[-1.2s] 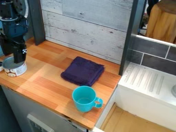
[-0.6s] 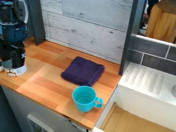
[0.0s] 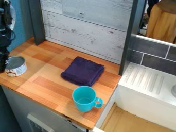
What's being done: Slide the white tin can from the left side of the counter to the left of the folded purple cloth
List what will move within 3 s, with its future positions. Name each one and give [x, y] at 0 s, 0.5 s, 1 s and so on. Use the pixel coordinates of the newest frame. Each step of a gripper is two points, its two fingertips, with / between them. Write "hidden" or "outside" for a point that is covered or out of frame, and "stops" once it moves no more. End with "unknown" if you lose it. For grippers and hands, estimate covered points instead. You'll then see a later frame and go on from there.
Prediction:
white tin can: [15, 66] [16, 66] [24, 64] [33, 62] [47, 58] [56, 55] [57, 55]
black robot gripper: [0, 65]/[1, 72] [1, 67]/[2, 76] [9, 63]/[12, 73] [16, 60]/[23, 70] [31, 58]/[39, 68] [38, 55]/[47, 63] [29, 47]/[40, 55]

